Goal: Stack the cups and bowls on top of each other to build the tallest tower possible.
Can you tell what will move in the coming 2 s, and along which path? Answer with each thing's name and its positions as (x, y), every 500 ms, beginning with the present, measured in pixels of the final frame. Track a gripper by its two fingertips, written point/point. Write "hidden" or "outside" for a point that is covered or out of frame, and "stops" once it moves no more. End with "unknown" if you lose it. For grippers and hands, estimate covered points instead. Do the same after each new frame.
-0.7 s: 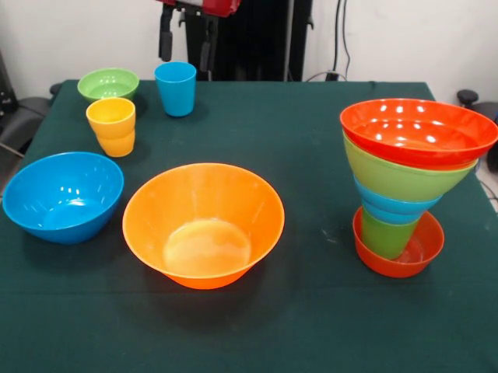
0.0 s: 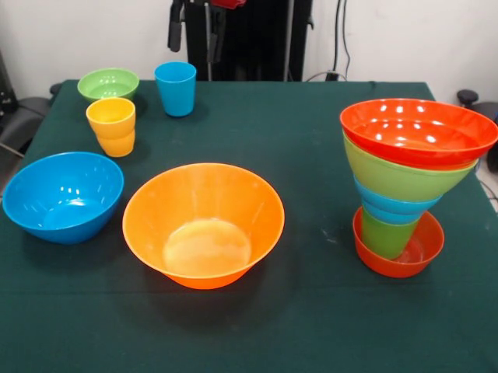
gripper: (210, 61)/(182, 53) (206, 61)/(178, 51) (181, 76)/(155, 66) (190, 88)/(163, 79) (184, 102)/(156, 95)

